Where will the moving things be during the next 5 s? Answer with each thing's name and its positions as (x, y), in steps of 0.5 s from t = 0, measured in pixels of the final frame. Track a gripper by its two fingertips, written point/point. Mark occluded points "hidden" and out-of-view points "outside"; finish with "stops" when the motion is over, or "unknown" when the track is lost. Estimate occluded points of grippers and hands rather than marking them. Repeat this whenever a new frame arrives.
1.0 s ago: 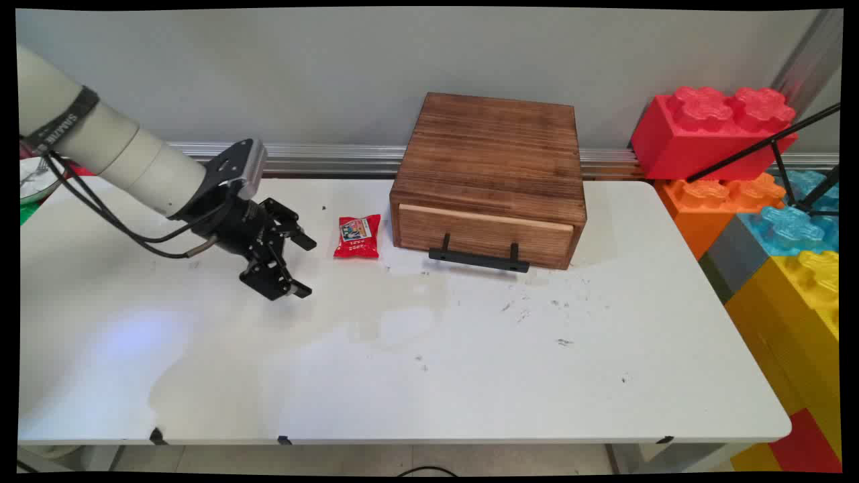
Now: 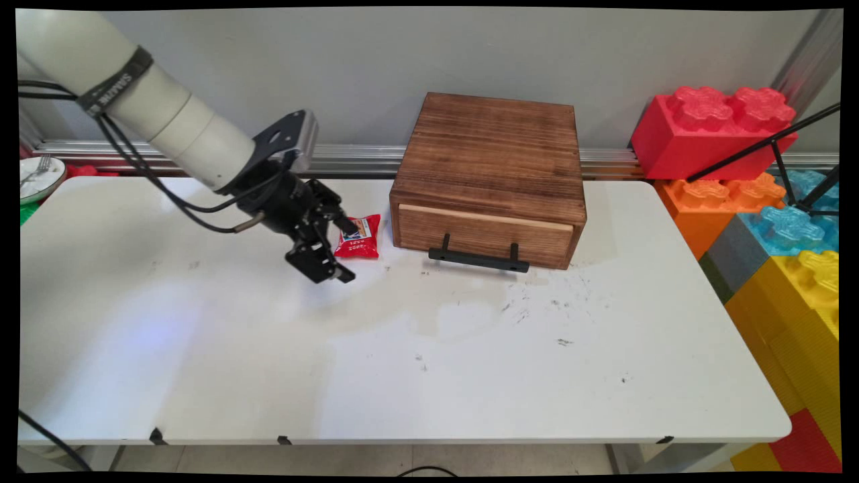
wooden drawer with black handle: (485, 233) (485, 233) (485, 233) (485, 233) (485, 233) (485, 233) (485, 235) (485, 240) (484, 248) (483, 257) (482, 264)
blue snack packet: hidden hidden hidden hidden hidden hidden hidden hidden (482, 227) (480, 241) (478, 255)
black two-finger gripper: (356, 229)/(352, 278) (393, 222)/(391, 270) (428, 220)/(428, 269) (457, 227)/(456, 275) (468, 236)/(465, 283) (473, 246)/(469, 294) (474, 252)/(470, 301) (474, 264)/(469, 314) (471, 281)/(465, 333) (468, 299)/(460, 354) (464, 315)/(454, 373)

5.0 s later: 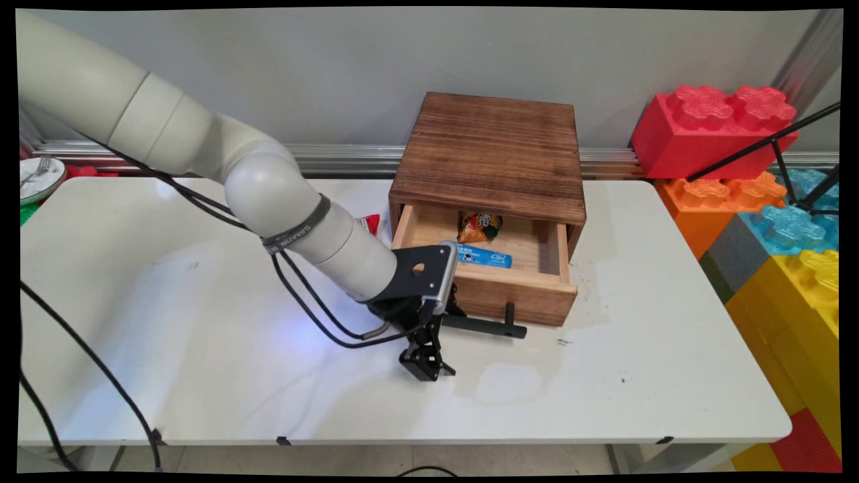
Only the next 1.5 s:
wooden drawer with black handle: (482, 264) (482, 273) (479, 282) (479, 288)
orange and green snack bag: (479, 223) (478, 234) (475, 244) (474, 254)
blue snack packet: (478, 255) (476, 269) (474, 284) (472, 297)
black two-finger gripper: (464, 315)/(454, 373) (464, 334)/(451, 393) (460, 354)/(446, 416) (460, 370)/(445, 435)

